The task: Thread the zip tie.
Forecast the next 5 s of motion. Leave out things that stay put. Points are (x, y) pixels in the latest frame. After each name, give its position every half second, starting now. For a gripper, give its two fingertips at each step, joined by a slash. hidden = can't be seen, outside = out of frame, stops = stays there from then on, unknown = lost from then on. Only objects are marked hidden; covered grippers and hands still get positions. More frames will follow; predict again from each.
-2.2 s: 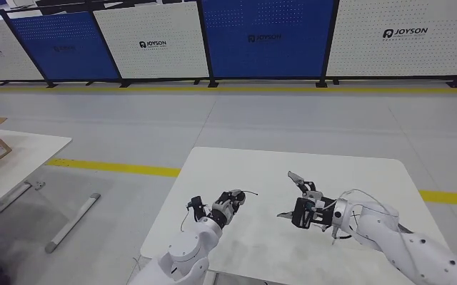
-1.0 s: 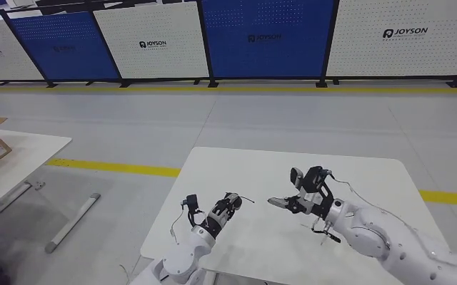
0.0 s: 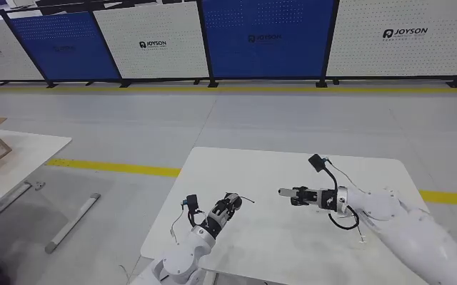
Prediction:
black zip tie: (241, 197) (241, 197) (245, 200) (247, 199) (248, 198) (249, 200) (251, 201) (251, 203) (251, 205) stops
robot's left gripper: (237, 191)/(237, 191) (237, 191)/(237, 191) (238, 191)/(238, 191) (250, 200)/(250, 199) (244, 192)/(244, 192) (246, 194)/(246, 194) (249, 196)/(249, 196) (250, 198)/(250, 198) (249, 198)/(249, 198) (246, 202)/(246, 191) (248, 214)/(249, 193)
robot's right gripper: (279, 191)/(290, 196) (280, 199)/(288, 206) (280, 200)/(287, 210) (280, 200)/(287, 210) (275, 204)/(283, 215) (265, 206)/(275, 215) (267, 207)/(275, 217) (262, 210)/(270, 218) (262, 213)/(262, 214) (263, 215)/(263, 215) (260, 217)/(260, 217)

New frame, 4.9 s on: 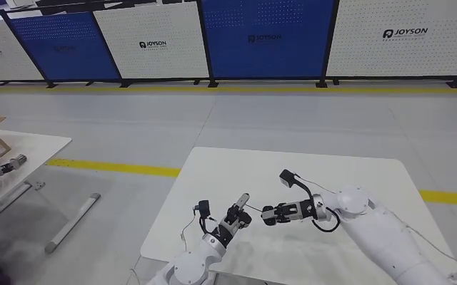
robot's left gripper: (246, 212)/(247, 191) (247, 212)/(246, 190) (250, 213)/(247, 191) (251, 213)/(248, 193) (252, 205)/(251, 198) (252, 210)/(252, 205) (252, 207)/(252, 204) (254, 210)/(254, 208) (254, 210)/(254, 210) (254, 208)/(254, 208) (250, 204)/(250, 204)
robot's right gripper: (260, 216)/(261, 216) (262, 219)/(262, 219) (263, 222)/(263, 222) (263, 222)/(263, 222) (263, 222)/(263, 222) (263, 222)/(263, 222) (263, 222)/(263, 222) (263, 222)/(263, 222) (263, 222)/(263, 222) (267, 219)/(269, 222) (288, 221)/(286, 224)

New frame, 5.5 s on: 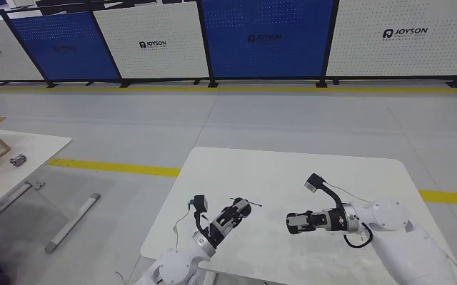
black zip tie: (246, 202) (233, 189) (237, 193) (242, 202) (237, 195) (231, 187) (230, 186) (229, 187) (239, 194) (248, 202) (247, 207)
robot's left gripper: (248, 197)/(248, 197) (234, 184)/(234, 184) (245, 194)/(245, 194) (245, 198)/(245, 198) (236, 182)/(236, 182) (229, 181)/(229, 181) (236, 184)/(236, 184) (231, 183)/(231, 183) (242, 187)/(242, 187) (251, 198)/(251, 198) (252, 205)/(252, 205)

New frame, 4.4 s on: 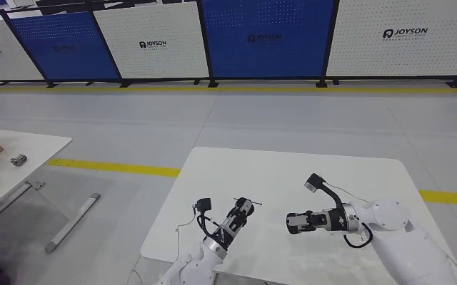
robot's right gripper: (288, 221)/(286, 224) (288, 221)/(286, 224) (288, 221)/(286, 224) (288, 221)/(286, 224) (295, 218)/(297, 219) (309, 212)/(321, 219) (315, 212)/(333, 220) (317, 203)/(345, 218) (328, 211)/(366, 217) (326, 214)/(366, 218) (334, 215)/(377, 216)

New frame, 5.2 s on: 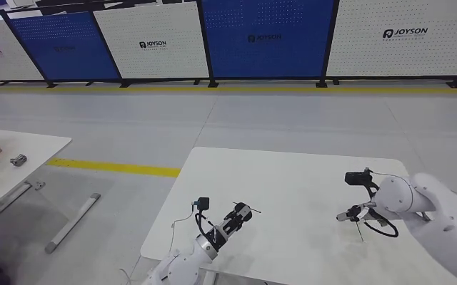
black zip tie: (358, 229) (358, 229) (358, 229) (358, 229) (358, 229) (358, 228) (357, 227) (355, 225) (356, 218) stops
robot's right gripper: (336, 217)/(380, 218) (340, 219)/(373, 219) (349, 224)/(368, 224) (351, 224)/(365, 225) (350, 225)/(361, 225) (349, 225)/(361, 225) (351, 225)/(356, 225) (353, 223)/(353, 223) (353, 212)/(353, 212) (356, 213)/(356, 213) (355, 218)/(355, 218)

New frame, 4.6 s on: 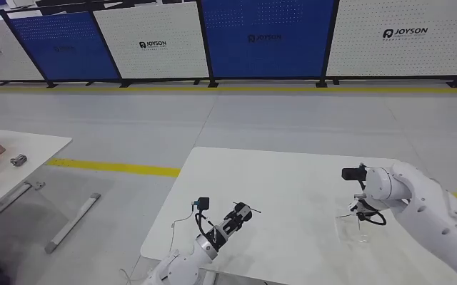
robot's right gripper: (356, 213)/(356, 213) (355, 218)/(355, 218) (351, 219)/(352, 219) (347, 220)/(354, 219) (347, 220)/(355, 220) (350, 221)/(354, 221) (352, 221)/(354, 221) (349, 221)/(358, 220) (347, 220)/(360, 218) (351, 223)/(359, 221) (352, 223)/(357, 221)

